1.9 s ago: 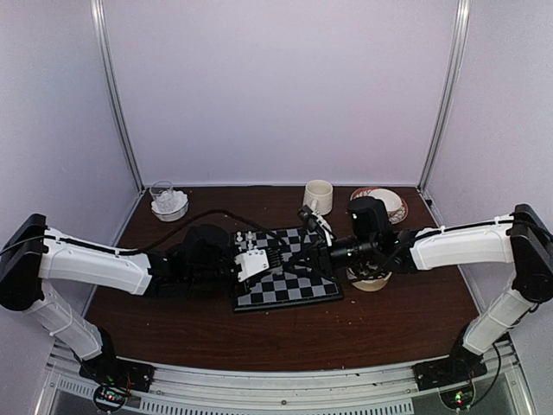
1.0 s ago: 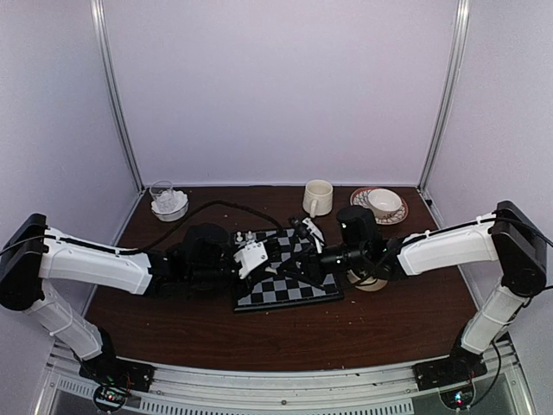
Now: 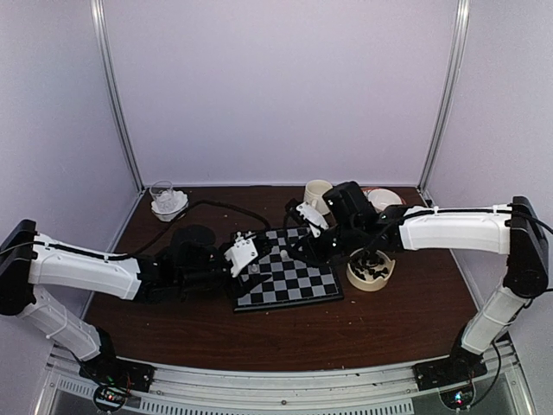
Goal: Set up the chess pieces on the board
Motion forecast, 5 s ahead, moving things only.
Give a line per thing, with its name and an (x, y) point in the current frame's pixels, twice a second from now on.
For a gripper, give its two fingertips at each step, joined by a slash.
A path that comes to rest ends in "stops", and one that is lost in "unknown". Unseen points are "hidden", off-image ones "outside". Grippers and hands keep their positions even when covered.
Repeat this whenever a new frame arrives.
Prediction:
white chess piece: (285, 254) (317, 282) (326, 290) (326, 290) hidden hidden (308, 260) (288, 271) (274, 282) (270, 286) (270, 286)
left gripper: (272, 276)/(268, 259) (257, 281)/(260, 265) (247, 285)/(261, 264) (240, 278)/(257, 254) (239, 275)/(255, 251) (237, 273)/(252, 247) (224, 257)/(236, 233) (220, 253)/(232, 230) (221, 254)/(233, 231) (222, 255)/(234, 231) (225, 256)/(237, 232)
right gripper: (289, 257)/(288, 251) (312, 273)/(305, 265) (319, 282)/(309, 273) (326, 290)/(315, 282) (329, 293)/(322, 287) (323, 286)/(317, 282) (311, 266)/(306, 261) (289, 273)/(285, 267) (275, 279)/(272, 274) (272, 281)/(270, 275) (275, 278)/(270, 270)

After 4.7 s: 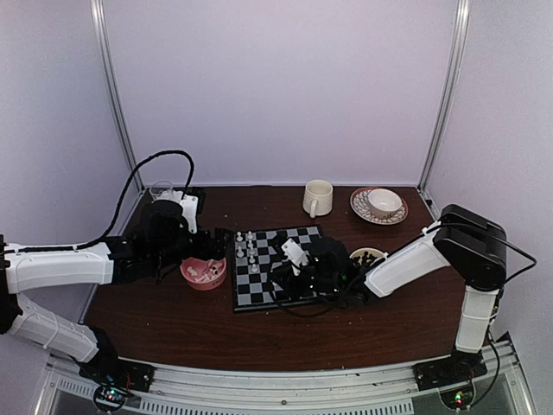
left gripper: (222, 255)/(234, 231) (226, 257)/(239, 233) (231, 258)/(244, 236) (245, 269)/(259, 248) (260, 286)/(277, 269) (264, 292)/(281, 275) (266, 293)/(283, 276) (267, 293)/(282, 276) (267, 293)/(278, 281) (265, 291)/(273, 282) (241, 275)/(248, 269)
right gripper: (272, 281)/(270, 275) (277, 276)/(271, 267) (281, 272)/(272, 260) (297, 267)/(287, 249) (319, 261)/(313, 237) (326, 257)/(319, 231) stops

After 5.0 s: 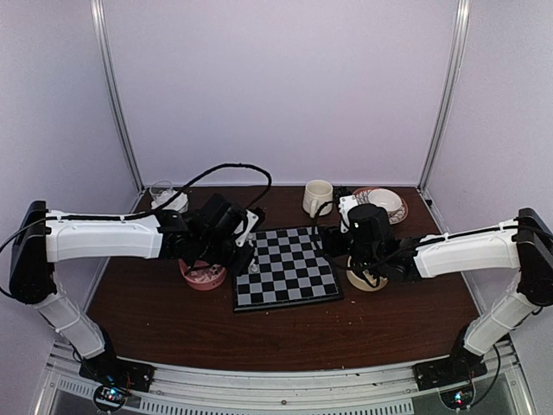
white chess piece: (210, 269) (210, 269) (210, 269) (210, 269) (210, 269) (210, 269) (210, 269) (210, 269) (210, 269) (210, 268) (214, 256)
left gripper: (239, 274)/(246, 268) (234, 271)/(241, 265) (238, 270)/(245, 264) (238, 272)/(244, 266) (237, 273)/(245, 266) (232, 272)/(241, 264) (203, 263)/(210, 255) (210, 269)/(216, 262) (209, 268)/(215, 263) (207, 268)/(212, 264) (212, 260)/(215, 255)

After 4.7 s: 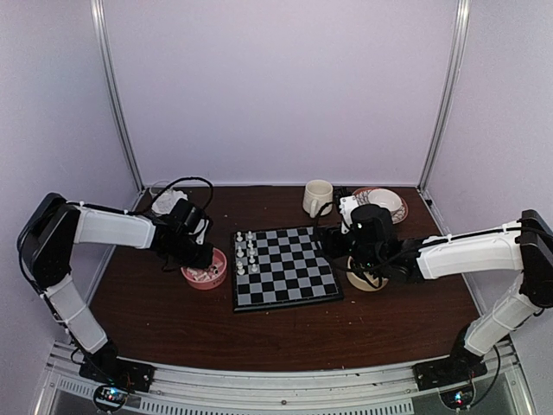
white chess piece: (209, 268) (218, 246) hidden hidden hidden (273, 288) stops
left gripper: (206, 269)/(211, 265) (219, 252)/(219, 247) (240, 263)/(243, 258) (261, 280)/(267, 275) (268, 288)/(276, 282) (262, 289)/(272, 279) (241, 282)/(257, 266) (222, 267)/(236, 246) (216, 267)/(232, 245) stops
right gripper: (325, 257)/(318, 231) (319, 268)/(306, 240) (324, 264)/(310, 239) (334, 256)/(324, 233) (338, 252)/(330, 230) (336, 254)/(328, 232) (324, 265)/(310, 245) (302, 288)/(285, 274) (288, 296)/(277, 285) (281, 295)/(273, 285) (278, 291)/(271, 282)

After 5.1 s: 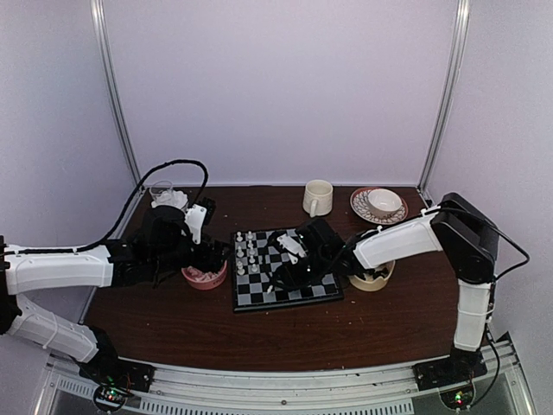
white chess piece: (271, 288) (271, 288) (270, 288) (269, 287) (270, 283) (278, 275) (279, 273) stops
left gripper: (218, 270)/(232, 247) (218, 270)/(232, 247) (218, 270)/(232, 247) (218, 270)/(232, 247) (219, 270)/(234, 248) (234, 275)/(250, 254) (246, 279)/(260, 260) (257, 284)/(269, 266) (267, 289)/(278, 271) stops
right gripper: (277, 290)/(270, 281) (276, 289)/(270, 281) (275, 287)/(269, 281) (274, 285)/(268, 280) (274, 282)/(269, 277) (282, 274)/(277, 269) stops

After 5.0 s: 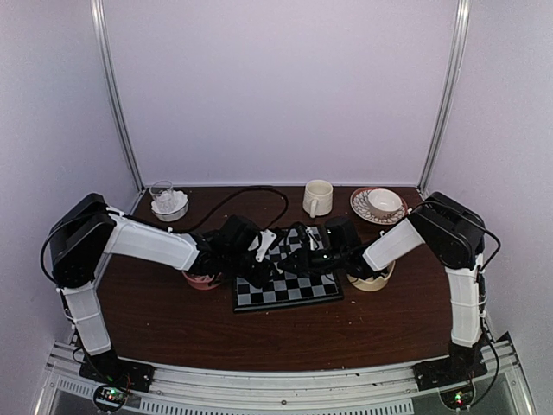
white chess piece: (281, 271) (280, 271) (280, 271) (274, 261) (265, 248) hidden hidden hidden (215, 268) (230, 286) (239, 284)
left gripper: (265, 287)/(278, 271) (268, 282)/(278, 270) (272, 277)/(278, 269) (267, 266)/(273, 259) (261, 253)/(265, 247) (238, 251)/(242, 245) (227, 252)/(233, 246) (220, 257)/(226, 252) (214, 268)/(220, 264) (227, 288)/(233, 283) (236, 285)/(242, 281)
right gripper: (283, 271)/(278, 265) (284, 272)/(278, 265) (284, 272)/(278, 264) (292, 264)/(286, 256) (302, 254)/(295, 247) (311, 252)/(305, 243) (315, 256)/(305, 246) (316, 259)/(305, 248) stops

